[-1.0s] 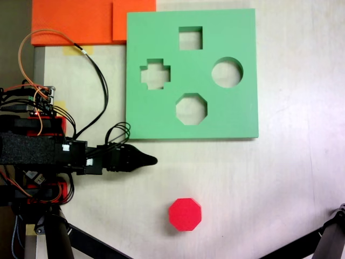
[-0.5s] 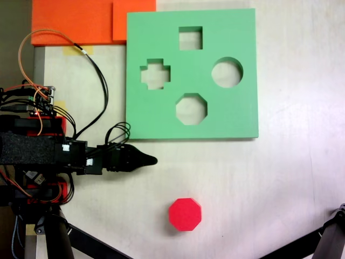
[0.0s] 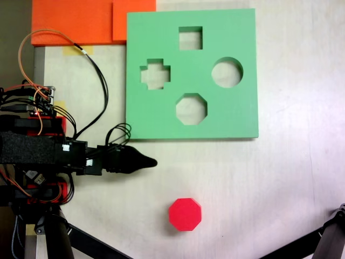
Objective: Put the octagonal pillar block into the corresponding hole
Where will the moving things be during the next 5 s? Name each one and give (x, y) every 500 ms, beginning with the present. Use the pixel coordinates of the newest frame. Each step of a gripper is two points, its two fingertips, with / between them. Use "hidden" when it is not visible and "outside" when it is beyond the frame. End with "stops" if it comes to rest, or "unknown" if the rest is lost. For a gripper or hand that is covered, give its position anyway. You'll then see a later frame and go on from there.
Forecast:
red octagonal block: (185, 214) (185, 214) (185, 214) (185, 214) (185, 214) (185, 214) (185, 209) (185, 191) (187, 151) (186, 117) (187, 106)
black robot gripper: (156, 163)/(157, 162) (143, 161)/(142, 190) (145, 167)/(145, 203) (167, 181)/(165, 224) (184, 195)/(182, 241) (186, 197)/(183, 238) (186, 193)/(182, 226) (183, 174)/(181, 208) (182, 132)/(179, 168) (181, 98)/(176, 134) (183, 87)/(177, 123)

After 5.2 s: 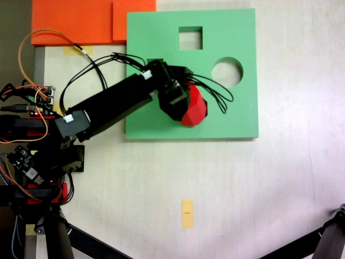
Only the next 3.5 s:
black robot gripper: (185, 85)/(179, 120) (187, 84)/(181, 119) (189, 84)/(186, 123) (188, 93)/(190, 131) (184, 132)/(186, 142) (177, 149)/(179, 149) (168, 152)/(170, 151) (160, 155)/(161, 154)

